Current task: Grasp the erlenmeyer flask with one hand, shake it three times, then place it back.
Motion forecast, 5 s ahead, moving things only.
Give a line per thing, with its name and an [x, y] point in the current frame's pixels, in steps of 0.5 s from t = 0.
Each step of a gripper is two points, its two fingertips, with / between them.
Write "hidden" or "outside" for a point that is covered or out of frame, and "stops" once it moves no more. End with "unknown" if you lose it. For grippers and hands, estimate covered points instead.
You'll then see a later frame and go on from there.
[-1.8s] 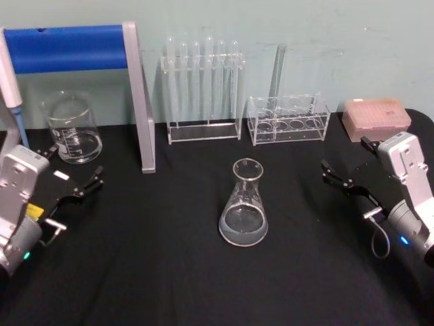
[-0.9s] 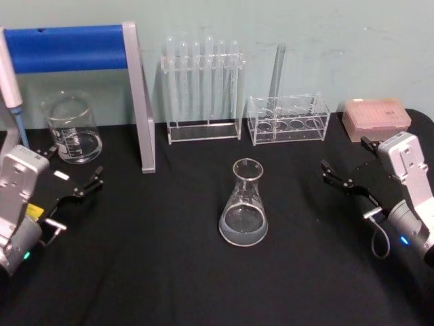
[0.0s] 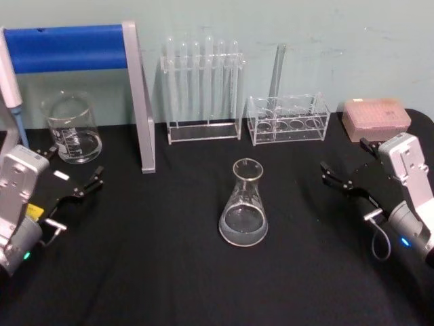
robot's right gripper: [326, 164]/[363, 142] [321, 171]/[359, 147] [298, 193]/[332, 167] [270, 207]/[302, 179] [255, 201]/[286, 173] [242, 197]/[273, 170] [233, 192]/[263, 166] [229, 189]/[259, 163] [228, 188]/[259, 162] [229, 186]/[257, 163] [236, 180]/[250, 168]

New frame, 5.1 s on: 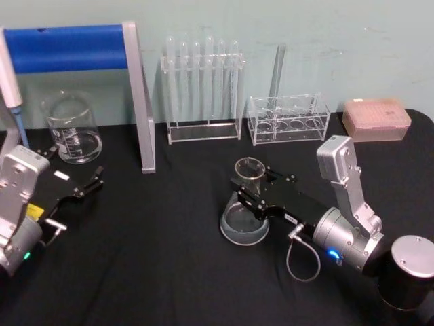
glass erlenmeyer flask: [245, 204] [252, 193] [256, 181] [256, 178] [237, 190] [211, 213] [210, 213] [258, 181] [302, 151] [289, 155] [253, 175]
robot's right gripper: [236, 180]/[250, 168] [242, 167]/[257, 156] [249, 149]/[265, 138] [250, 149]/[265, 137] [227, 163]/[242, 151] [196, 189]/[210, 172] [192, 194]/[206, 177] [248, 148]/[265, 137] [306, 119]/[324, 111] [297, 121]/[315, 113] [239, 148]/[255, 136]

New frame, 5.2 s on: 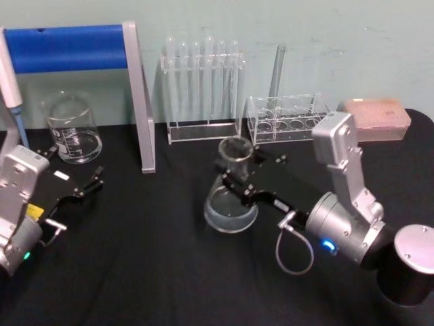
glass erlenmeyer flask: [233, 187] [207, 213] [242, 188] [276, 163] [311, 138] [315, 138] [278, 160] [241, 183] [233, 186] [243, 178] [282, 153]
robot's right gripper: [220, 161]/[236, 148] [193, 188]/[207, 171] [214, 166]/[230, 152] [264, 129]/[282, 118] [307, 109]/[325, 101] [310, 109]/[329, 102] [262, 131]/[279, 121] [223, 156]/[239, 143] [202, 179]/[217, 163] [224, 158]/[240, 144] [276, 122]/[294, 112]

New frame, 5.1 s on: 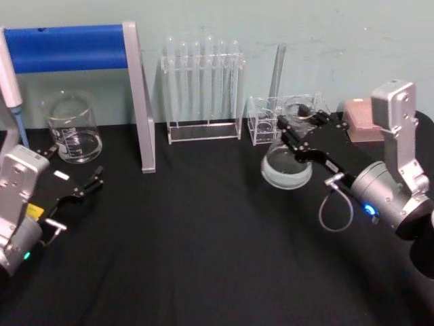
glass erlenmeyer flask: [291, 147] [286, 150] [282, 153] [270, 160] [263, 165] [257, 174] [247, 186] [242, 196] [241, 202] stops
robot's right gripper: [284, 119]/[302, 110] [311, 110]/[329, 103] [288, 119]/[306, 110] [257, 134]/[274, 124] [255, 136]/[272, 125] [248, 149]/[264, 138] [237, 161]/[252, 150] [232, 172]/[247, 160] [230, 178]/[245, 166] stops

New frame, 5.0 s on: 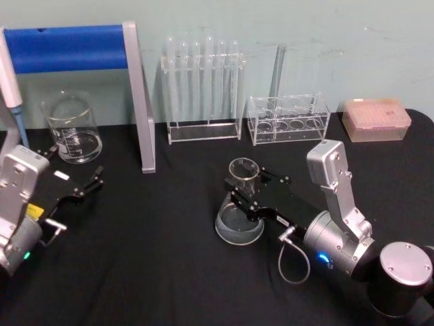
robot's right gripper: [230, 181]/[245, 168] [222, 187]/[253, 163] [222, 188]/[254, 162] [237, 199]/[268, 172] [263, 209]/[293, 179] [306, 166]/[344, 145] [324, 147]/[365, 128] [319, 148]/[358, 126] stops

